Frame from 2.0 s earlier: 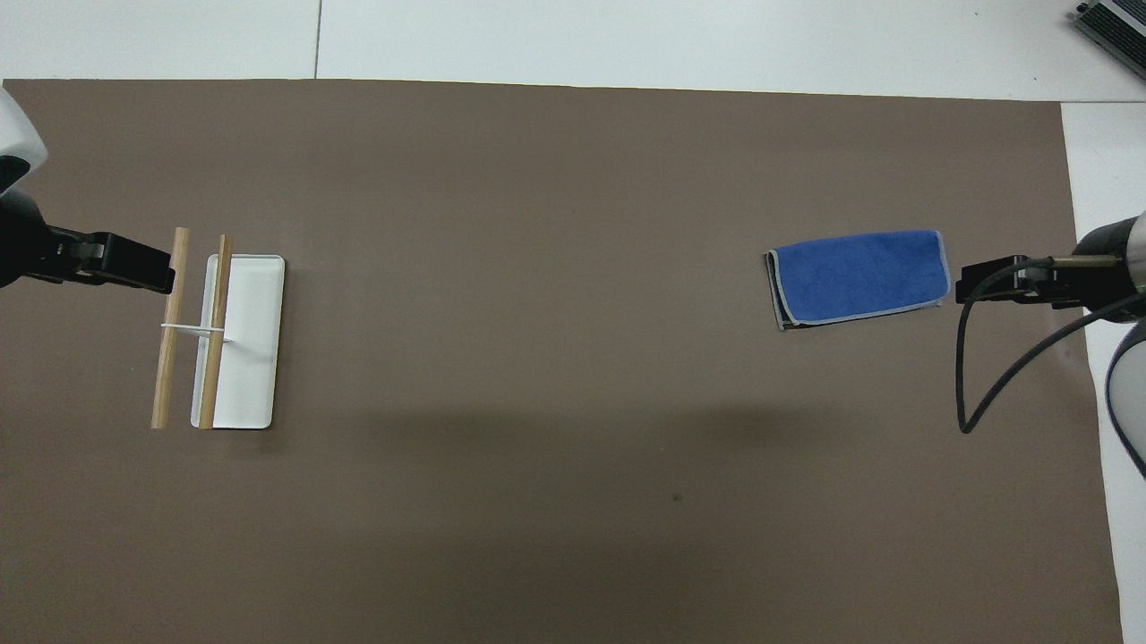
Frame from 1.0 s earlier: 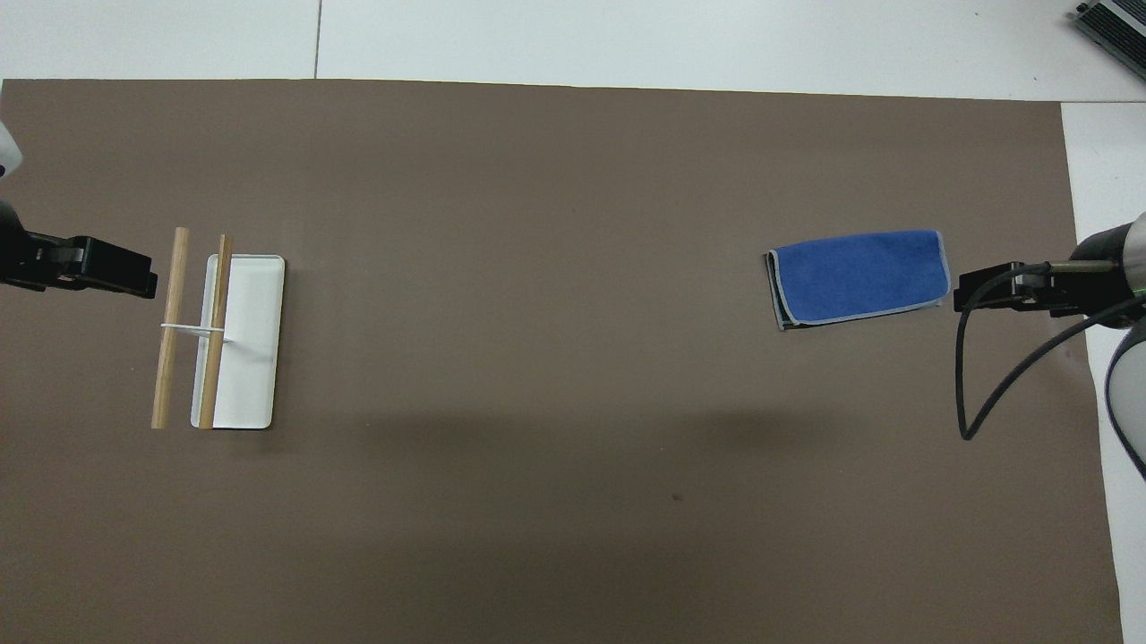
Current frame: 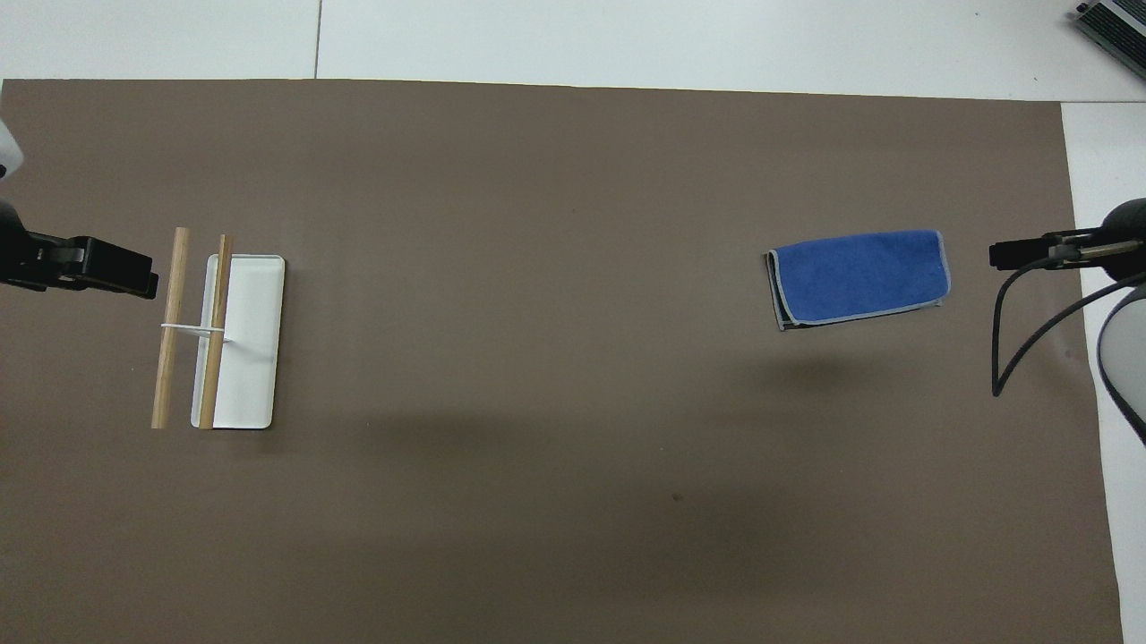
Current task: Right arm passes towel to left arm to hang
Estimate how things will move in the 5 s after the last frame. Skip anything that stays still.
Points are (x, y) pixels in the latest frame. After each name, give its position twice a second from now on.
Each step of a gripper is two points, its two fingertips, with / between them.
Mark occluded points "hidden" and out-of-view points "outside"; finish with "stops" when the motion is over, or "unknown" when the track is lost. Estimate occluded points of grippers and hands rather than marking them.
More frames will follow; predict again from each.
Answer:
blue towel: (859, 277) (859, 277) (859, 277) (859, 277) (859, 277) (859, 277) (870, 270) (867, 270) (882, 267) (929, 272) (866, 299)
robot's left gripper: (145, 284)/(41, 278) (145, 284)/(41, 278) (145, 284)/(41, 278) (145, 284)/(41, 278) (145, 284)/(41, 278) (145, 284)/(41, 278) (147, 285)/(44, 278) (146, 283)/(43, 276) (142, 247)/(37, 244) (150, 236)/(47, 240) (174, 191)/(79, 217)
robot's right gripper: (1062, 242)/(984, 248) (1010, 242)/(940, 248) (980, 242)/(915, 247) (960, 252)/(900, 258) (954, 252)/(894, 258) (946, 250)/(890, 256) (920, 246)/(910, 247) (919, 238)/(914, 238) (958, 226)/(952, 227) (979, 230)/(972, 231) (865, 254)/(858, 253)

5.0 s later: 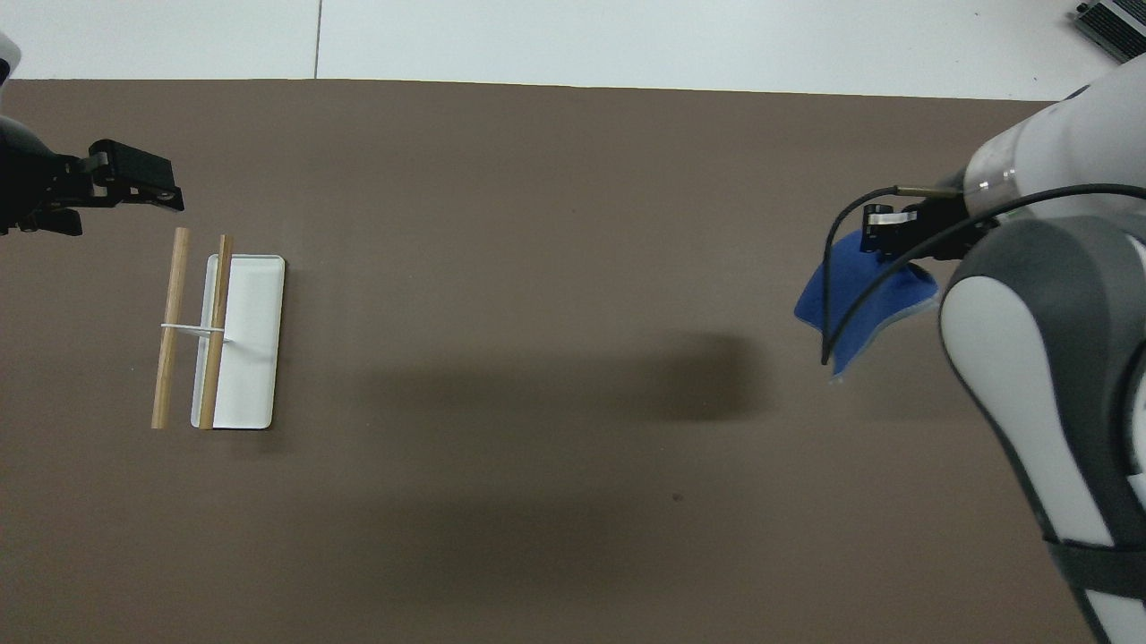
blue towel: (863, 301) (801, 306) (571, 336) (453, 347) (384, 345) (399, 368) (394, 372) (370, 363) (372, 354) (295, 363) (254, 375)
robot's left gripper: (176, 188)/(81, 215) (235, 135)/(160, 190) (310, 127)/(264, 216) (331, 202)/(291, 298) (405, 276)/(355, 369) (397, 350)/(345, 421) (363, 385)/(361, 388) (332, 382)/(330, 384) (284, 373)/(282, 376) (241, 372)/(239, 374) (193, 374)/(190, 376)
robot's right gripper: (858, 254)/(850, 253) (745, 277)/(738, 273) (590, 296)/(584, 290) (461, 307)/(454, 300) (383, 298)/(376, 290) (381, 293)/(374, 284) (381, 292)/(374, 284) (386, 295)/(372, 277) (438, 304)/(367, 232) (553, 225)/(476, 196) (742, 184)/(671, 192)

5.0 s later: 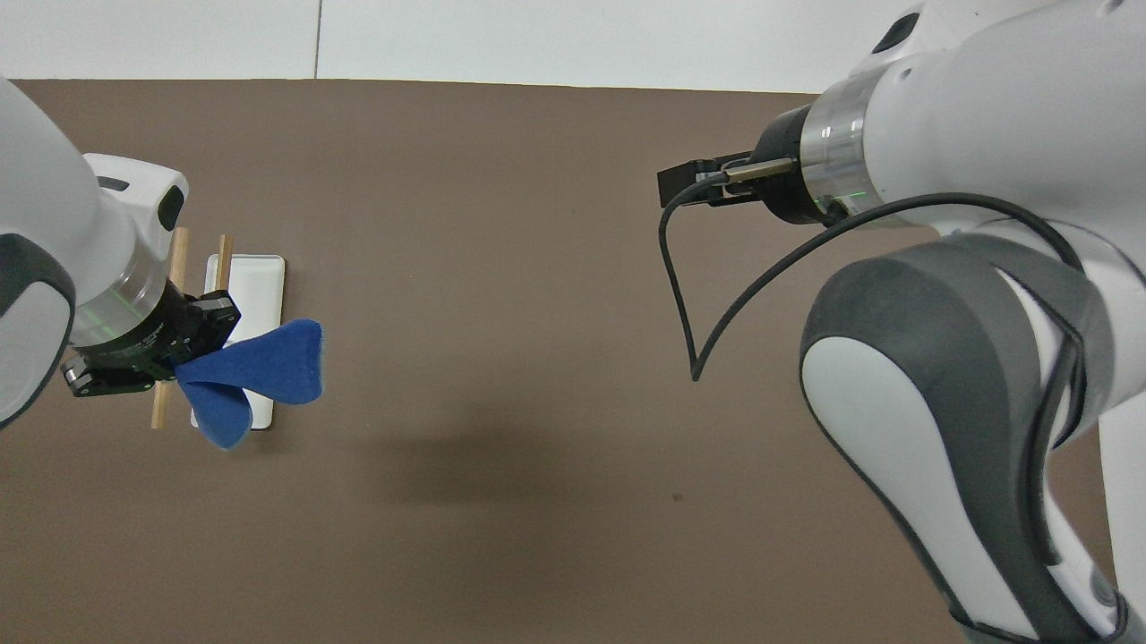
blue towel: (252, 376) (235, 363) (209, 350) (186, 344) (182, 344) (185, 335) (194, 317) (196, 310) (204, 317) stops
robot's left gripper: (191, 373)/(188, 375) (171, 348)/(168, 350) (134, 341)/(132, 342) (126, 337)/(123, 337) (119, 331)/(117, 331) (128, 306)/(125, 307) (129, 278)/(127, 279) (141, 272)/(129, 276) (170, 248)/(93, 268) (189, 227)/(104, 245) (193, 223)/(94, 235)
robot's right gripper: (751, 184)/(680, 193) (908, 217)/(832, 237) (1014, 265)/(933, 277) (1039, 271)/(958, 281) (1066, 267)/(989, 274) (1044, 275)/(971, 280) (1045, 275)/(958, 281) stops

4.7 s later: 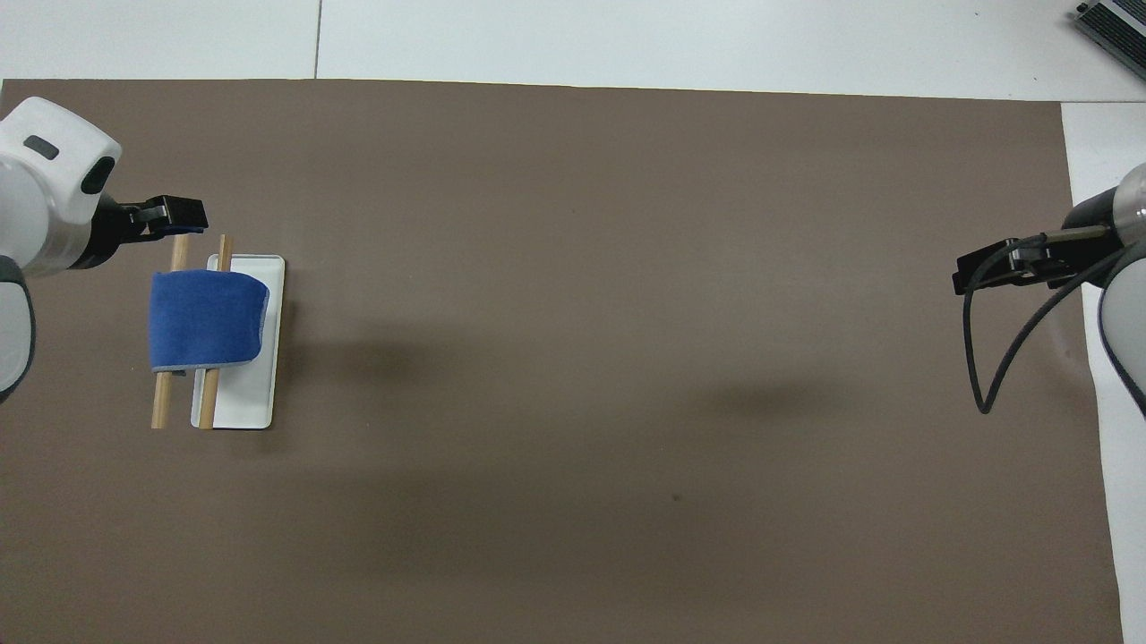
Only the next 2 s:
robot's left gripper: (192, 222)/(101, 237) (171, 242)/(66, 247) (144, 279)/(38, 277) (131, 288)/(22, 284) (136, 292)/(30, 282)

